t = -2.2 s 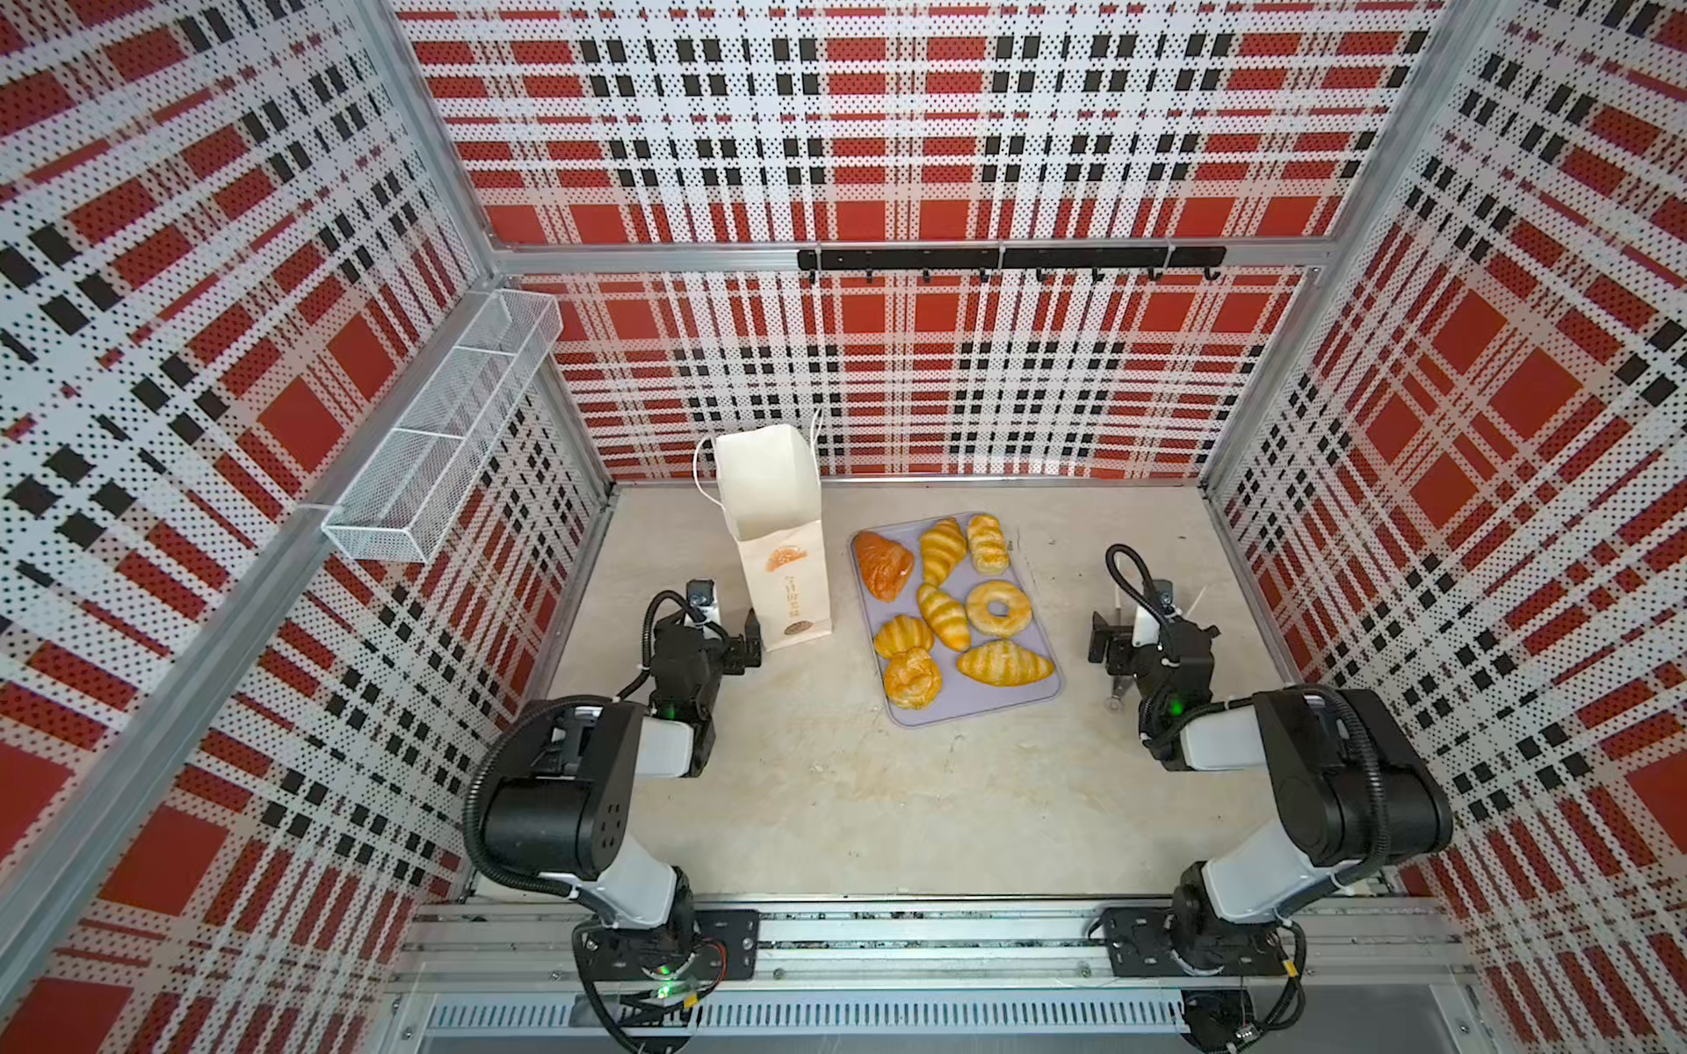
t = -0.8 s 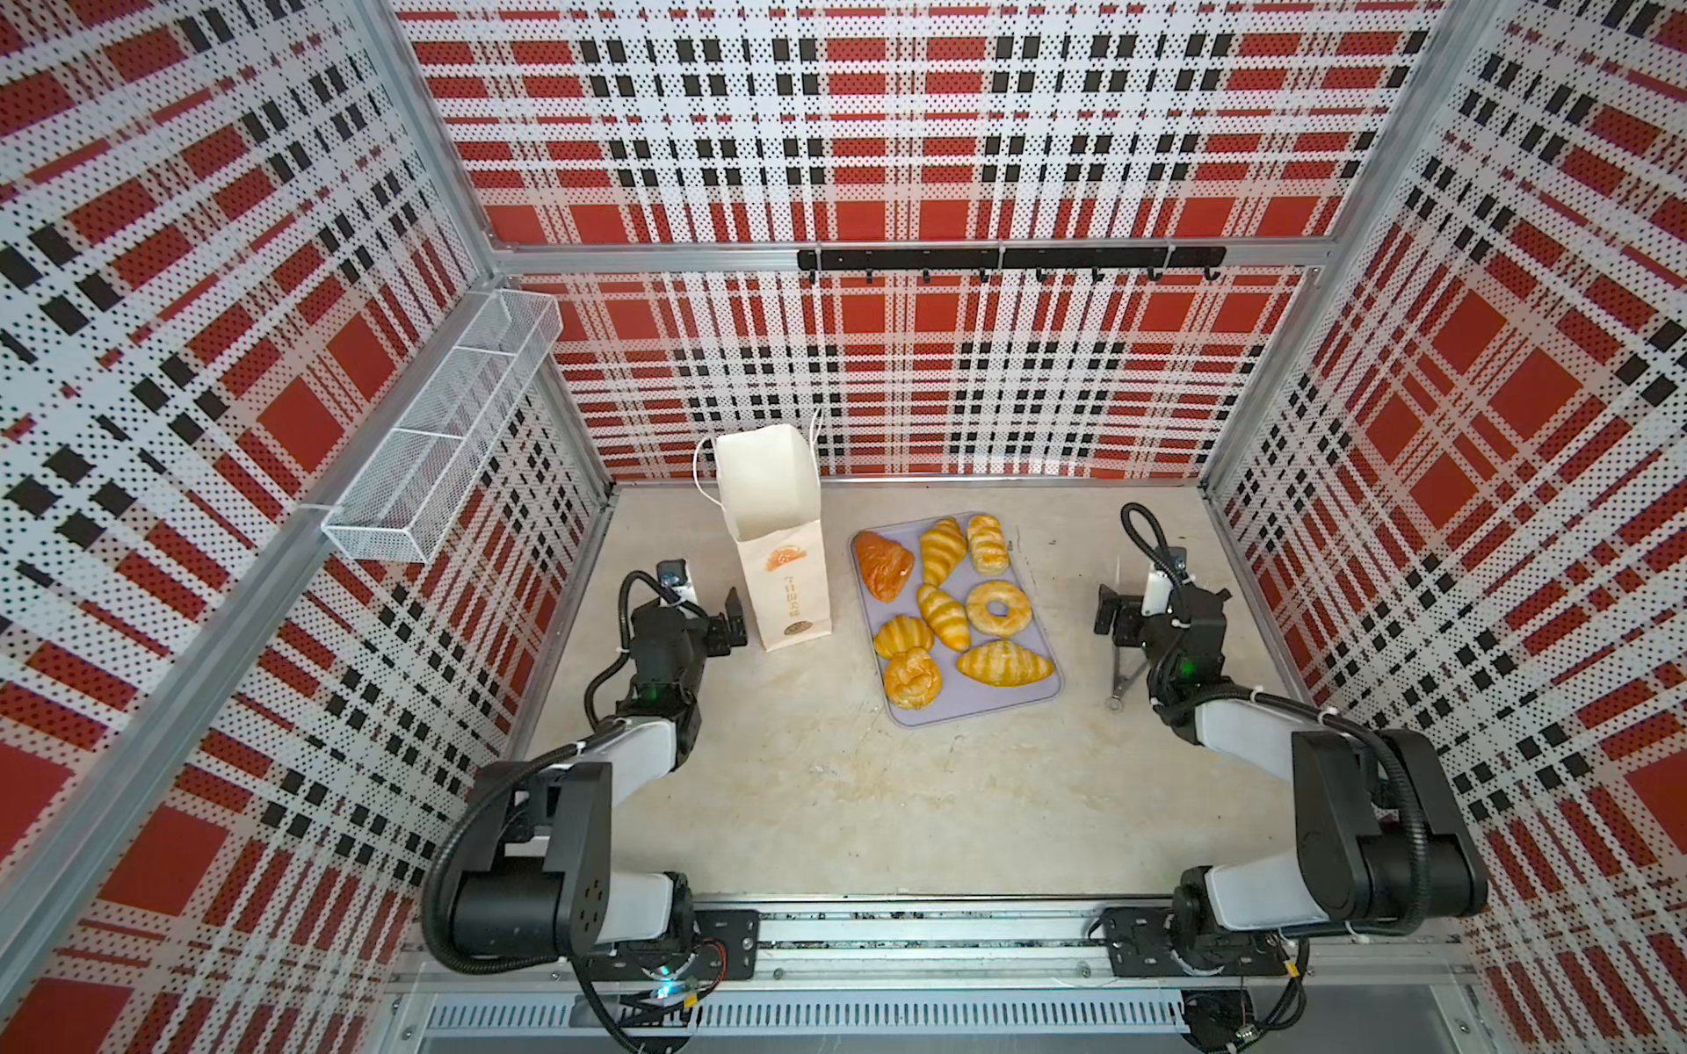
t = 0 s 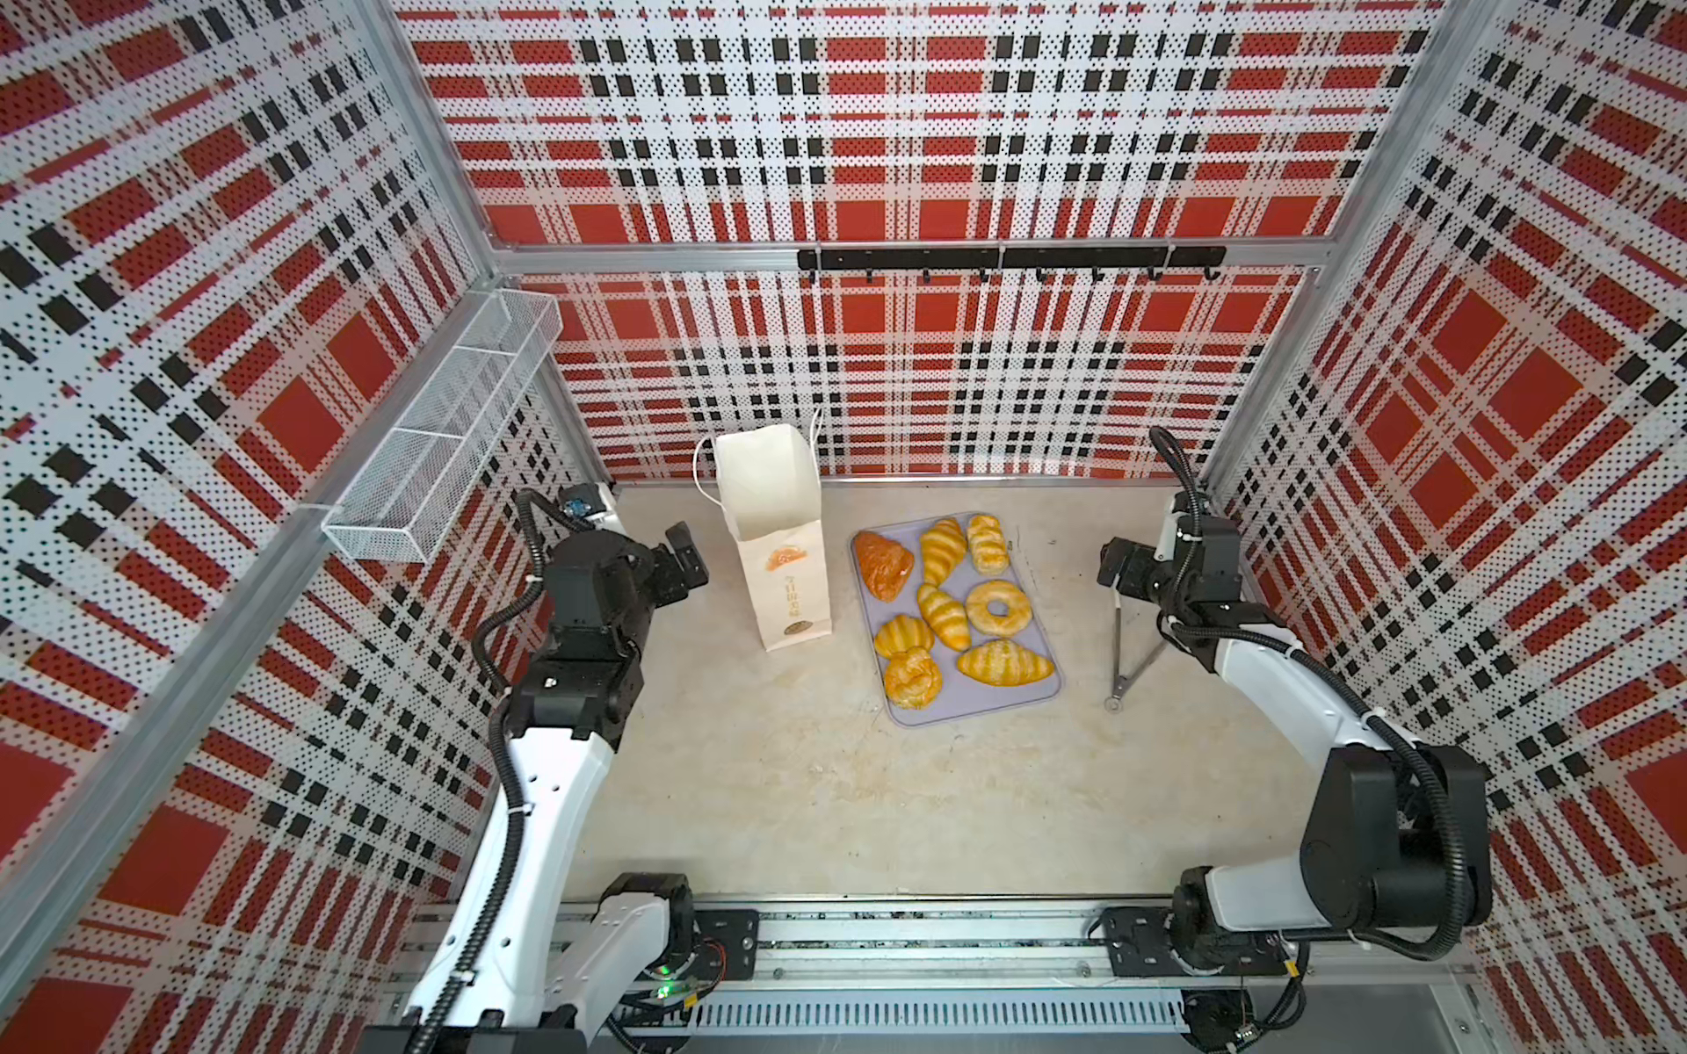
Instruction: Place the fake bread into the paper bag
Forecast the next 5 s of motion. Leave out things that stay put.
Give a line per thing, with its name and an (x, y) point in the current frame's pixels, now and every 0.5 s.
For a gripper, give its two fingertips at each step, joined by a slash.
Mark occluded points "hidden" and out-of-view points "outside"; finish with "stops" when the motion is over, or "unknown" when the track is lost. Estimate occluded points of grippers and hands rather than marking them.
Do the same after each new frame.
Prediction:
white paper bag: (775, 532) (775, 532) (775, 532) (770, 533) (750, 536) stops
metal tongs with white tips: (1141, 632) (1141, 632) (1141, 632) (1141, 632) (1141, 632) (1141, 632) (1140, 632) (1137, 630) (1133, 624) (1116, 539) (1082, 466)
robot's left gripper: (611, 553)/(685, 529) (670, 500)/(726, 482) (710, 508)/(738, 498) (716, 508)/(719, 506) (693, 513)/(695, 512) (685, 517)/(689, 515) (654, 533)/(709, 506) (646, 513)/(722, 488) (707, 474)/(788, 474) (808, 433)/(883, 448) (941, 438)/(993, 452)
robot's right gripper: (1107, 550)/(1165, 566) (1115, 564)/(1174, 578) (1122, 577)/(1183, 592) (1131, 594)/(1190, 611) (1120, 612)/(1176, 628) (1138, 631)/(1189, 650) (1138, 661)/(1182, 680) (1132, 667)/(1165, 684) (1142, 672)/(1148, 676) (1130, 583)/(1135, 585) (1082, 520)/(1085, 522)

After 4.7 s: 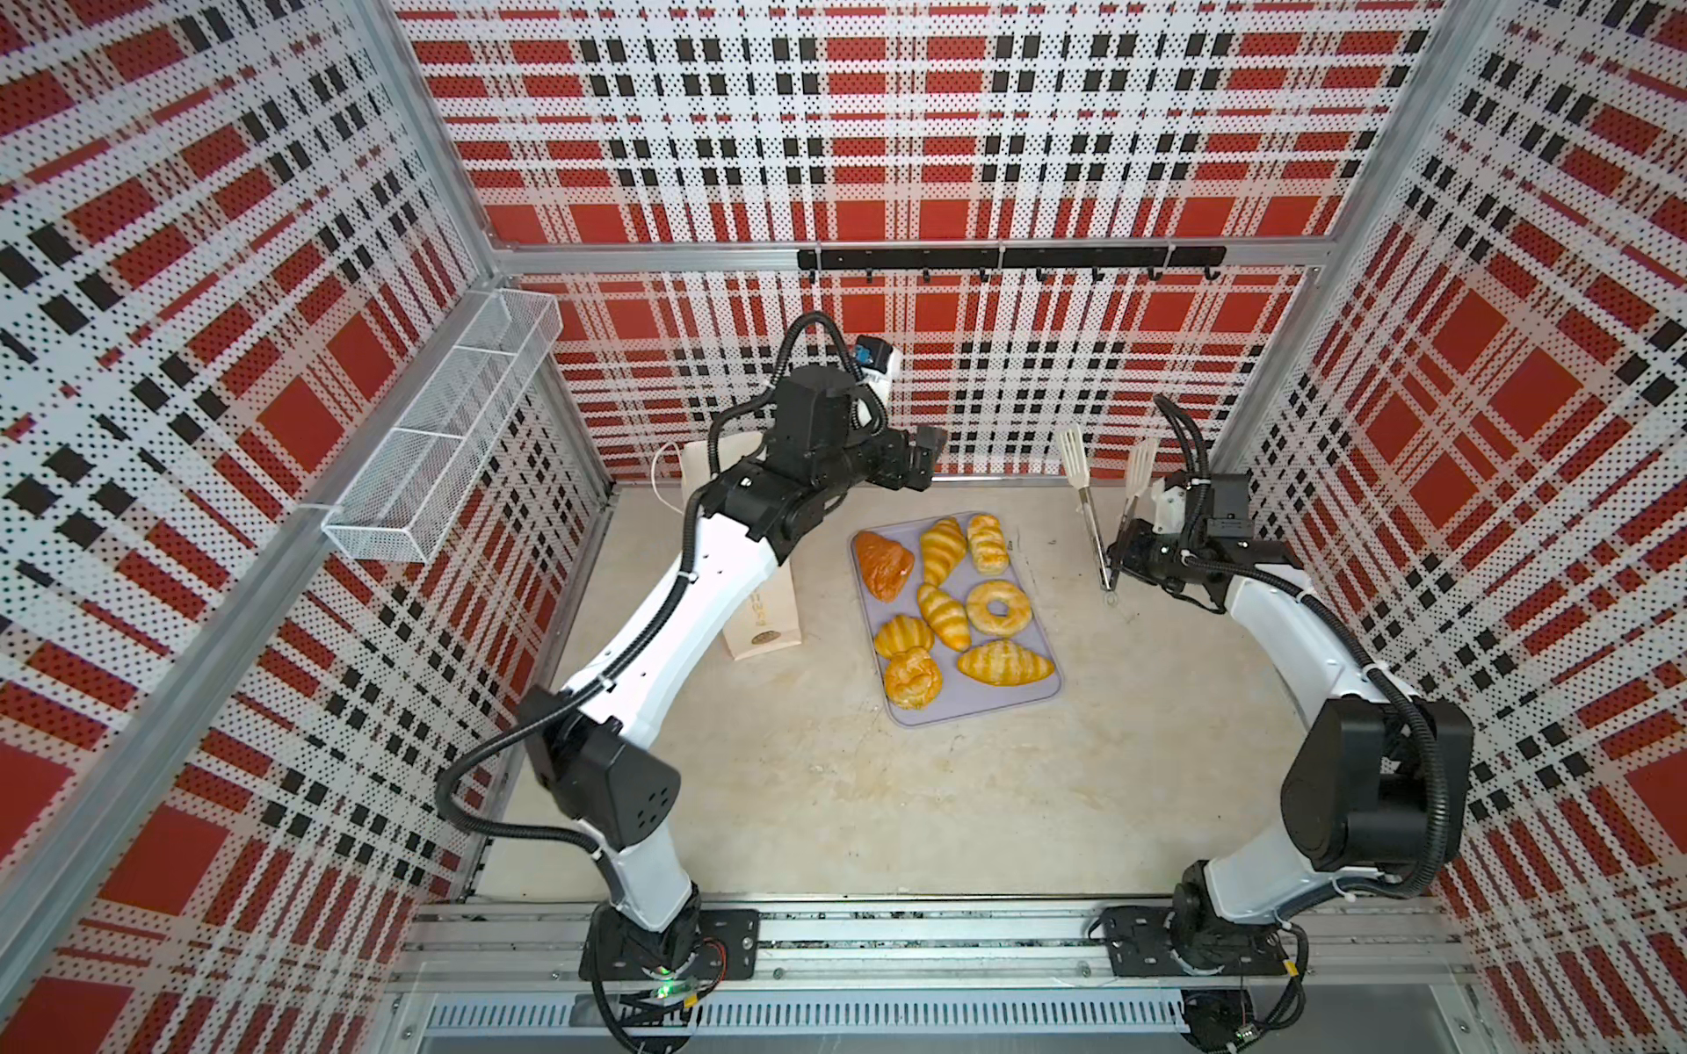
metal tongs with white tips: (1104, 493) (1068, 448) (1011, 456) (1003, 454) (994, 448) (991, 445) stops
robot's left gripper: (876, 418)/(942, 436) (962, 443)/(1007, 454) (974, 433)/(1007, 443) (972, 435)/(998, 444) (988, 444)/(1004, 450) (994, 439)/(1004, 443) (1000, 438)/(1002, 438) (996, 423)/(997, 423) (986, 414)/(986, 414) (993, 416)/(994, 416) (1001, 417)/(1002, 418)
robot's right gripper: (1109, 551)/(1112, 553) (1065, 512)/(1068, 514) (1014, 521)/(1016, 523) (1005, 524)/(1006, 526) (992, 516)/(993, 518) (992, 519)/(993, 521) (990, 519)/(991, 521) (997, 503)/(1006, 515) (1023, 485)/(1036, 504) (995, 478)/(1006, 496) (973, 475)/(981, 496)

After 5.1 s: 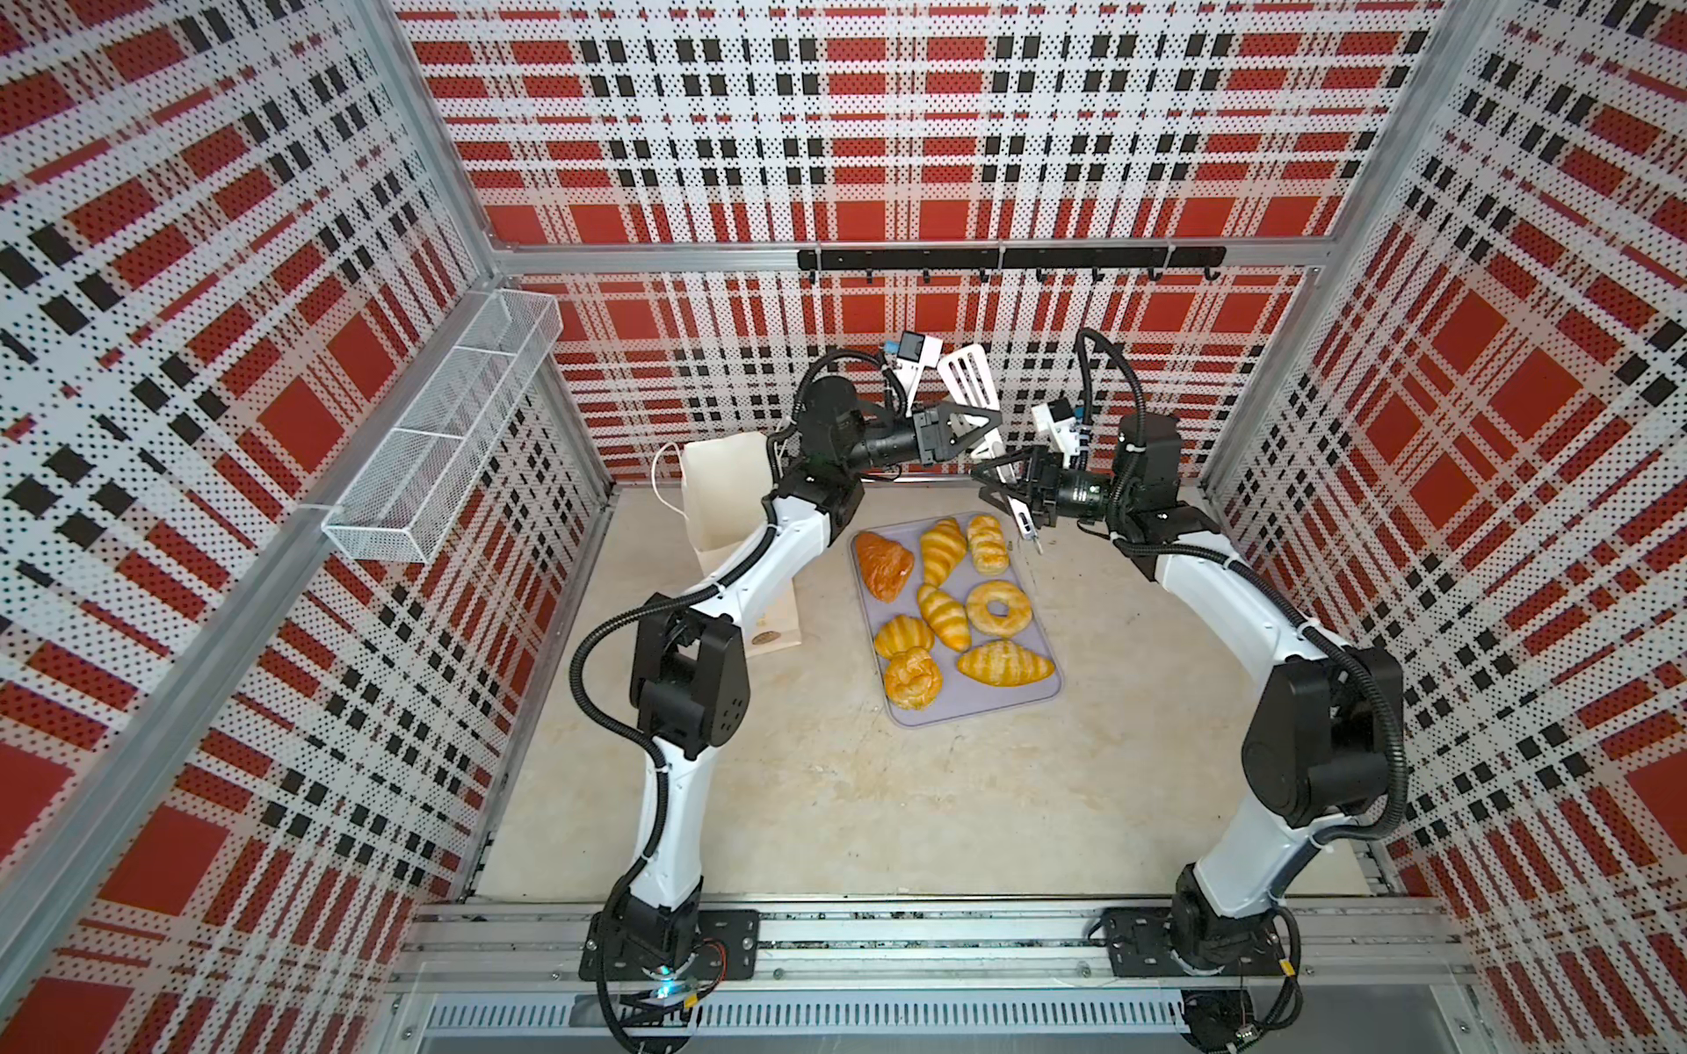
metal tongs with white tips: (988, 435) (996, 437) (994, 435) (996, 447) (1026, 482) (1053, 544) (1074, 624) (1073, 654) (1079, 673) (1071, 680) (1055, 685)
robot's left gripper: (1001, 417)/(1002, 417) (1006, 418)/(1007, 419) (1006, 414)/(1007, 415) (1001, 421)/(1005, 421) (966, 438)/(976, 437) (948, 463)/(965, 459) (949, 490)/(977, 486) (933, 525)/(975, 524) (889, 548)/(948, 552) (862, 557)/(929, 566) (850, 585)/(919, 598)
robot's right gripper: (972, 473)/(979, 494) (965, 462)/(971, 481) (965, 458)/(970, 475) (969, 467)/(975, 482) (998, 504)/(1013, 520) (1024, 573)/(1054, 587) (1056, 662)/(1095, 661) (1082, 688)/(1113, 663) (1092, 709)/(1118, 679) (1085, 713)/(1111, 682) (1072, 722)/(1098, 693)

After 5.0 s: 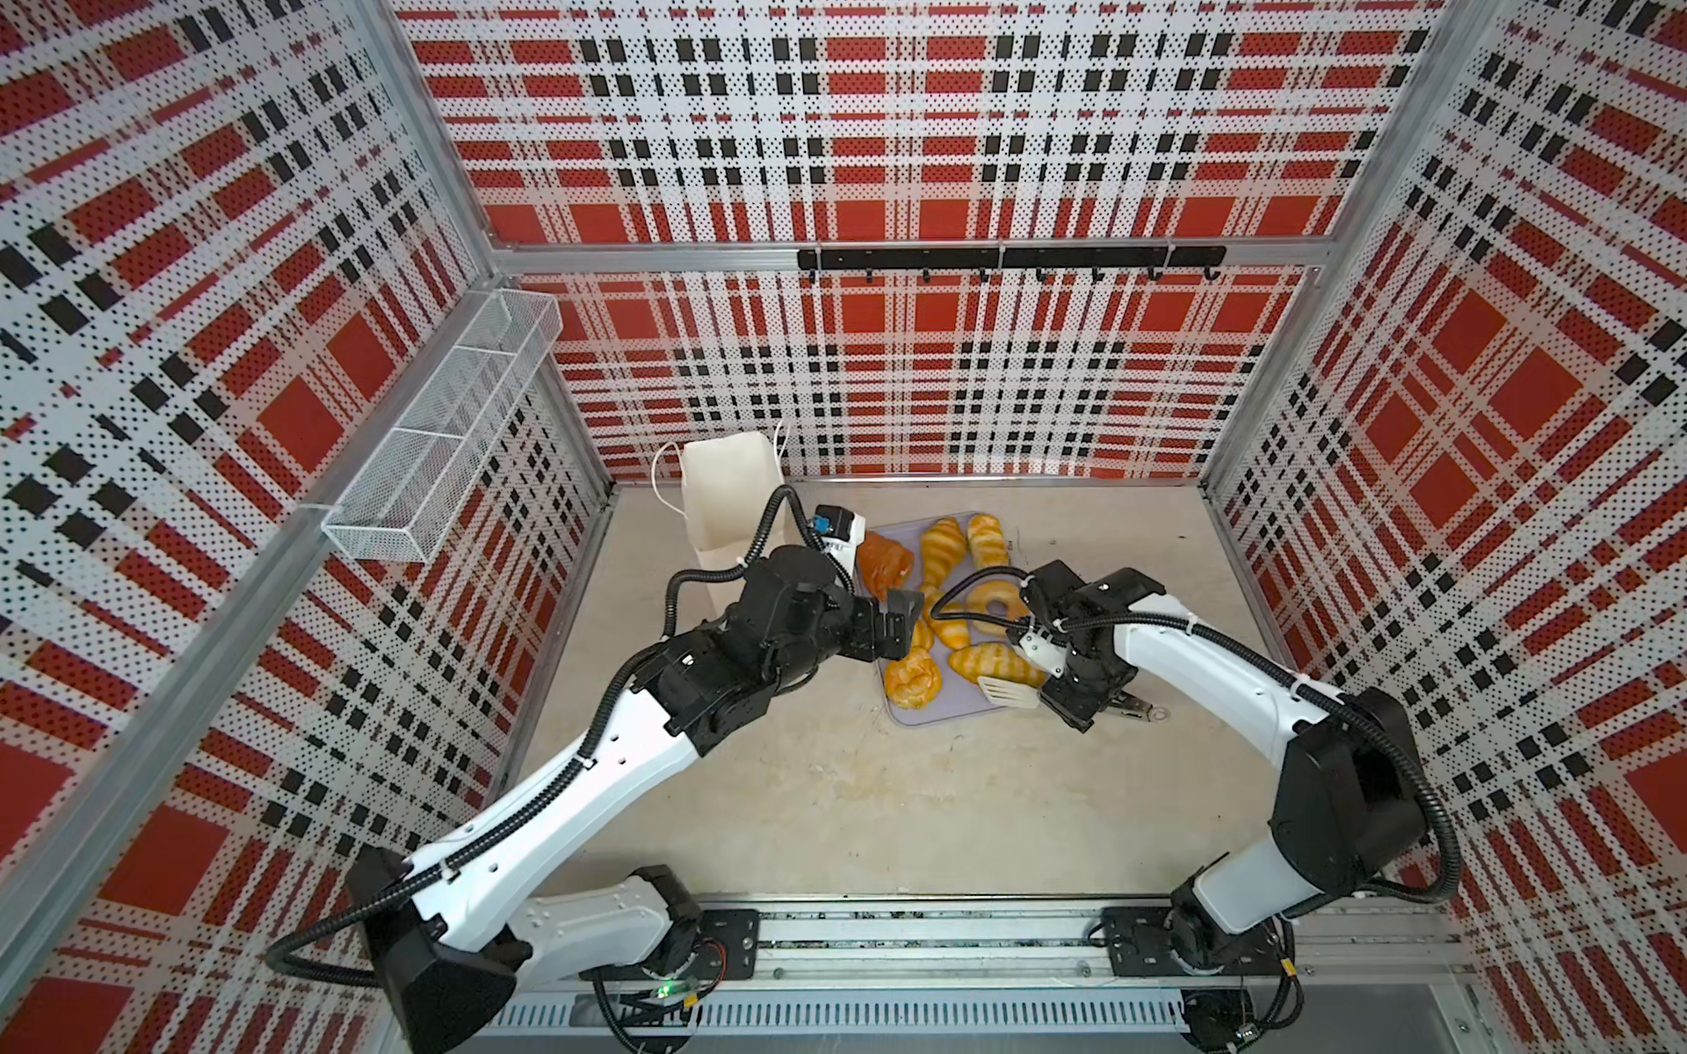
metal tongs with white tips: (1054, 685) (1057, 675) (1046, 674) (1039, 672) (1041, 672) (1046, 670) (1052, 667) (1041, 651) (1017, 617) (972, 591) (920, 561)
long striped bread loaf: (999, 664) (996, 667) (996, 664) (994, 664) (993, 665) (990, 663) (988, 653) (975, 627) (946, 585) (897, 551) (844, 507)
robot's left gripper: (851, 586)/(920, 599) (849, 624)/(918, 642) (851, 637)/(919, 657) (851, 649)/(920, 671) (842, 644)/(912, 666) (833, 636)/(903, 659) (824, 626)/(896, 650) (784, 610)/(859, 626) (715, 597)/(794, 601) (650, 617)/(731, 600) (636, 661)/(710, 630)
robot's right gripper: (1073, 722)/(1098, 693) (1078, 708)/(1103, 678) (1073, 710)/(1094, 680) (1067, 705)/(1086, 676) (1070, 703)/(1084, 679) (1071, 699)/(1083, 679) (1074, 693)/(1085, 675) (1056, 674)/(1068, 658) (1027, 646)/(1041, 631) (985, 619)/(999, 605) (922, 593)/(936, 580)

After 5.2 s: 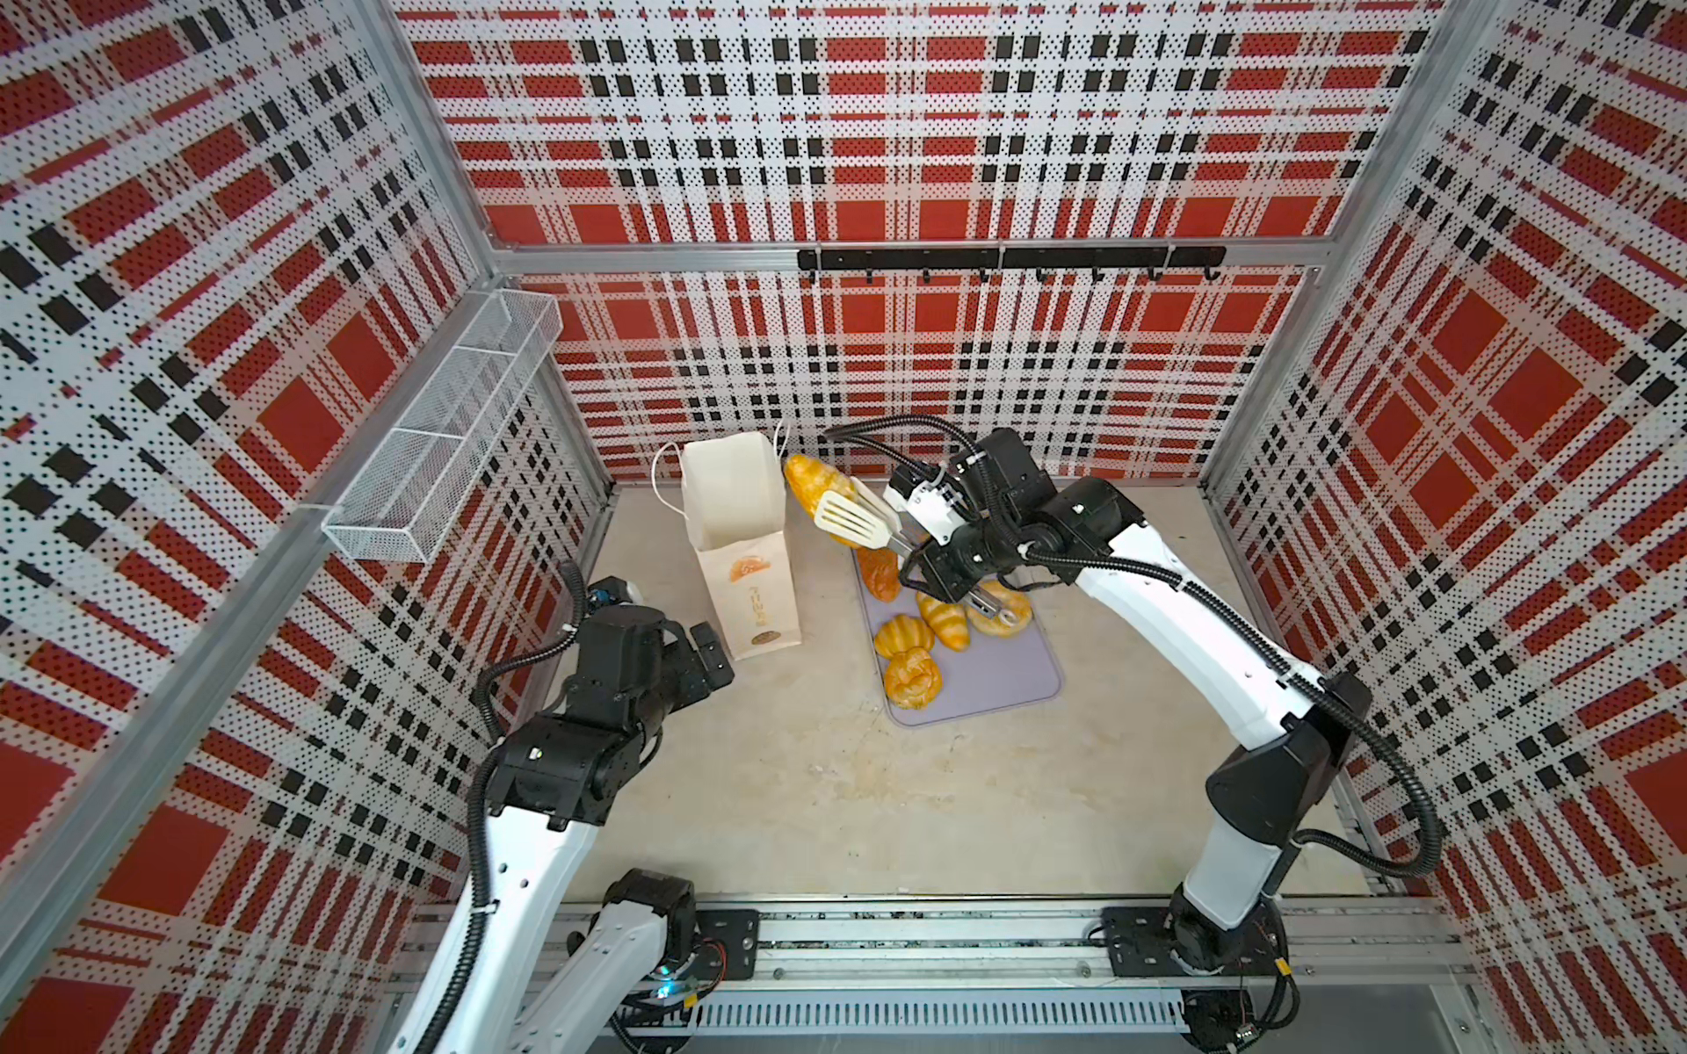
metal tongs with white tips: (902, 551) (845, 525) (811, 512) (806, 517) (807, 519) (811, 515) (844, 523) (906, 558) (965, 644) (992, 709) (976, 708)
long striped bread loaf: (825, 490) (771, 463) (745, 451) (742, 456) (744, 463) (756, 499) hidden hidden hidden hidden hidden
robot's left gripper: (643, 671)/(714, 639) (668, 684)/(736, 654) (677, 688)/(744, 658) (679, 690)/(745, 661) (681, 691)/(747, 661) (683, 691)/(749, 662) (686, 680)/(752, 652) (700, 687)/(766, 663) (729, 728)/(795, 706) (752, 752)/(818, 730) (753, 759)/(819, 738)
robot's right gripper: (901, 581)/(914, 569) (832, 556)/(846, 546) (808, 547)/(822, 538) (803, 547)/(818, 539) (803, 554)/(825, 541) (802, 547)/(831, 530) (822, 550)/(849, 532) (903, 597)/(933, 577) (966, 691)/(997, 668) (987, 750)/(1018, 726) (971, 743)/(1002, 720)

